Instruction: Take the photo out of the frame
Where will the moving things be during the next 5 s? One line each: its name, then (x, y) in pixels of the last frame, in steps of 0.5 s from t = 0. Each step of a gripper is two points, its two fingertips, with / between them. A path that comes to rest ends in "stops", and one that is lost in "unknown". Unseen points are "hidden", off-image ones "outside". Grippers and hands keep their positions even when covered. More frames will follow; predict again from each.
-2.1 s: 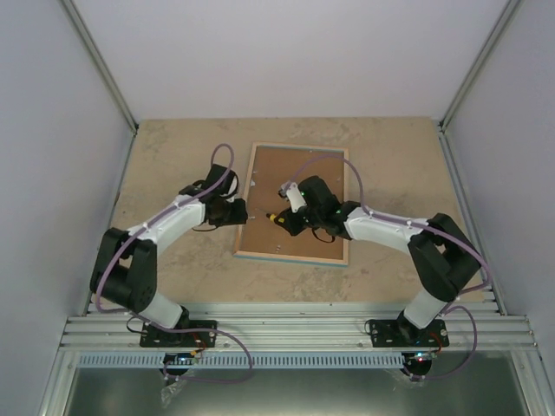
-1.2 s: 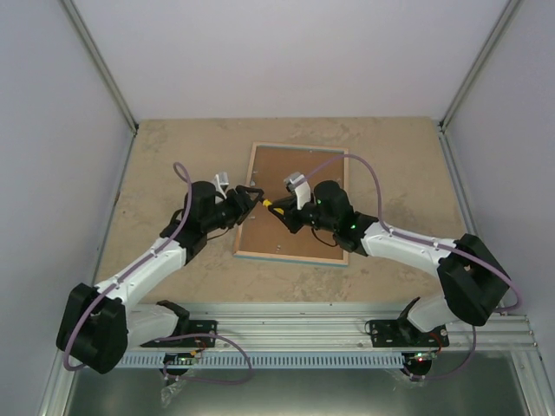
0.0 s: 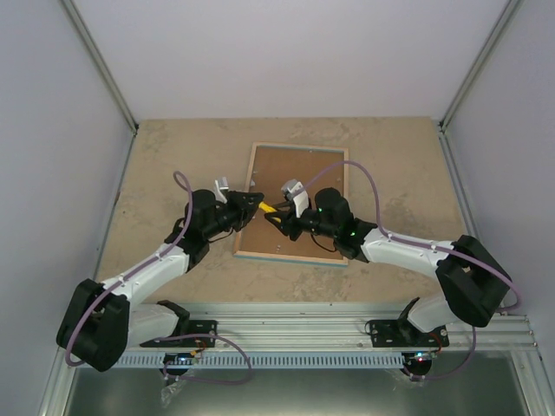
blue picture frame with flower photo: (296, 202) (296, 202) (296, 202) (296, 202) (296, 202) (296, 202) (296, 202) (296, 203) (298, 212) (299, 227) (299, 237)
yellow-handled screwdriver: (261, 205) (261, 206) (260, 206) (261, 207) (264, 205) (279, 198) (290, 200) (294, 196) (293, 198) (283, 204) (271, 208)
robot's left gripper: (262, 198)/(263, 195) (262, 198)/(262, 196) (261, 200)/(262, 197) (261, 200)/(262, 197) (258, 205)/(261, 195) (229, 179)/(246, 168) (229, 183)/(249, 179) (238, 192)/(252, 189) (248, 195)/(252, 195) (245, 218)/(250, 218) (246, 223)/(250, 223)
robot's right gripper: (265, 216)/(271, 209) (264, 212)/(269, 206) (263, 214)/(268, 208) (263, 213)/(266, 209) (266, 214)/(269, 210) (285, 205)/(288, 201) (296, 205)/(300, 202) (298, 203)/(302, 201) (298, 204)/(302, 202) (289, 208)/(293, 205) (274, 216)/(277, 213)

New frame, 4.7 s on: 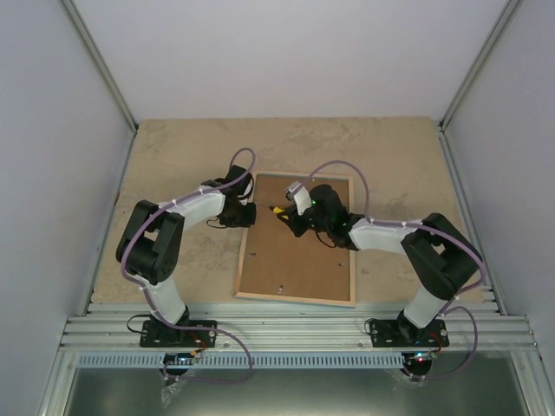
robot's right gripper: (279, 215)/(282, 212) (272, 214)/(275, 211) stops

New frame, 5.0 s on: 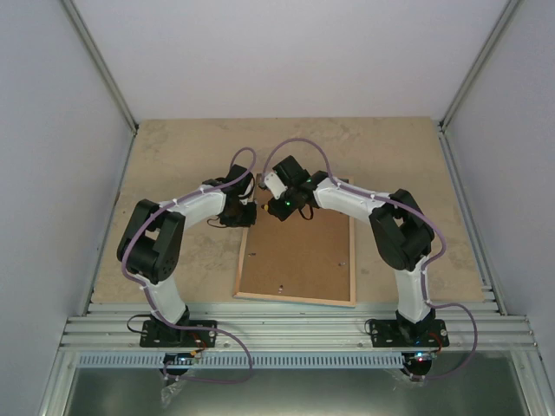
blue picture frame with flower photo: (299, 237) (299, 237) (299, 237) (299, 237) (296, 235) (286, 231) (280, 229) (281, 228) (282, 228) (282, 228) (289, 215)
yellow-handled screwdriver: (265, 206) (273, 207) (268, 206) (267, 204) (273, 200) (287, 192) (297, 186) stops
robot's left gripper: (245, 223)/(249, 223) (245, 223)/(249, 223) (245, 223)/(249, 223) (245, 223)/(249, 223) (244, 223)/(249, 223) (234, 231)/(238, 230) (229, 248)/(234, 244) (220, 190)/(241, 184) (224, 181)/(244, 185) (228, 181)/(242, 184) (232, 182)/(237, 183)
robot's right gripper: (270, 212)/(273, 209) (277, 212)/(280, 209) (271, 211)/(274, 208) (270, 209)/(274, 207) (272, 208)/(275, 206) (291, 195)/(295, 192) (302, 192)/(306, 190) stops

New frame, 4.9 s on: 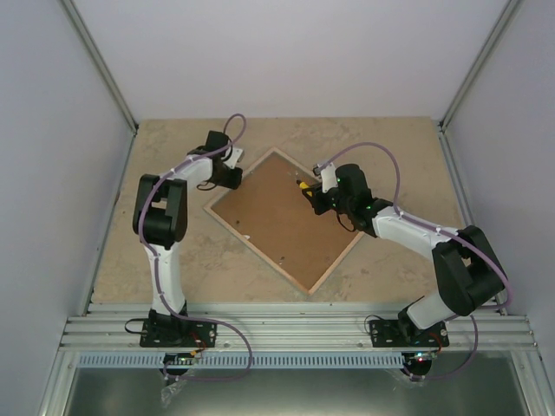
blue picture frame with flower photo: (289, 218) (291, 193) (298, 206) (307, 217) stops
yellow-handled screwdriver: (300, 184) (300, 184) (288, 188) (273, 200) (266, 206) (263, 206) (261, 207) (261, 209) (264, 210) (267, 212) (272, 214)
robot's left gripper: (232, 182)/(238, 183) (224, 192)/(228, 193) (230, 209)/(234, 209) (240, 222)/(244, 222) stops
robot's right gripper: (304, 191)/(308, 189) (303, 191)/(307, 189) (291, 196)/(295, 193) (273, 206)/(277, 203) (268, 211)/(272, 208) (265, 211)/(269, 209) (264, 213)/(267, 210) (264, 214)/(267, 212) (265, 217)/(268, 214) (267, 220)/(270, 217) (276, 218)/(280, 216)

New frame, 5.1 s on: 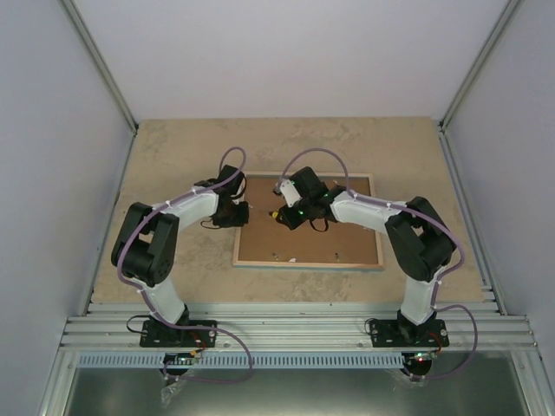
blue picture frame with flower photo: (308, 219) (295, 210) (290, 206) (290, 206) (290, 206) (290, 206) (290, 206) (290, 206) (289, 204) stops
yellow-handled screwdriver: (274, 214) (319, 185) hidden hidden (388, 211) stops
robot's left gripper: (237, 222)/(241, 222) (224, 217)/(229, 216) (214, 210)/(227, 208) (202, 195)/(223, 191) (208, 200)/(229, 195) (208, 218)/(228, 214) (218, 227)/(227, 226) (221, 227)/(225, 226) (218, 221)/(223, 220) stops
robot's right gripper: (278, 219)/(281, 217) (321, 191)/(325, 189) (382, 195)/(387, 197) (390, 205)/(395, 207) (387, 210)/(397, 215) (338, 214)/(356, 213) (304, 231)/(321, 220) (284, 247)/(299, 228) (275, 267)/(286, 241) (279, 250)/(286, 230) (277, 241)/(281, 228)

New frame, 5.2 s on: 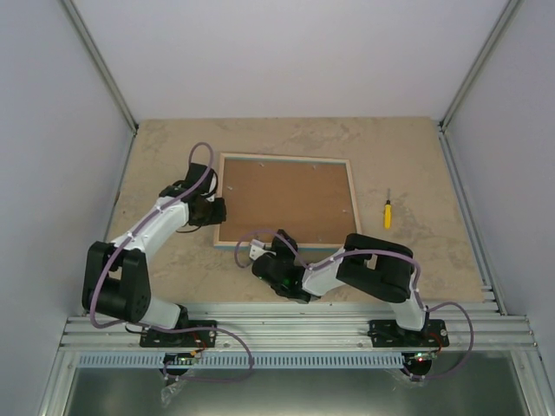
blue picture frame with flower photo: (287, 202) (286, 197) (268, 183) (265, 179) (262, 174) (268, 200) (286, 222) (293, 224) (296, 221) stops
robot's left gripper: (216, 217)/(221, 216) (197, 199)/(216, 194) (150, 176)/(182, 160) (132, 183)/(162, 163) (147, 180)/(177, 162) (166, 180)/(196, 165) (188, 192)/(215, 180) (211, 215)/(234, 203) (220, 223)/(244, 212) (221, 228)/(247, 219) (228, 231)/(253, 225)
robot's right gripper: (278, 238)/(280, 230) (278, 227)/(279, 222) (265, 208)/(268, 202) (258, 188)/(263, 182) (283, 170)/(288, 167) (302, 190)/(304, 191) (326, 208)/(327, 210) (330, 209)/(332, 212) (332, 204)/(339, 208) (339, 202)/(350, 204) (337, 214)/(351, 214)

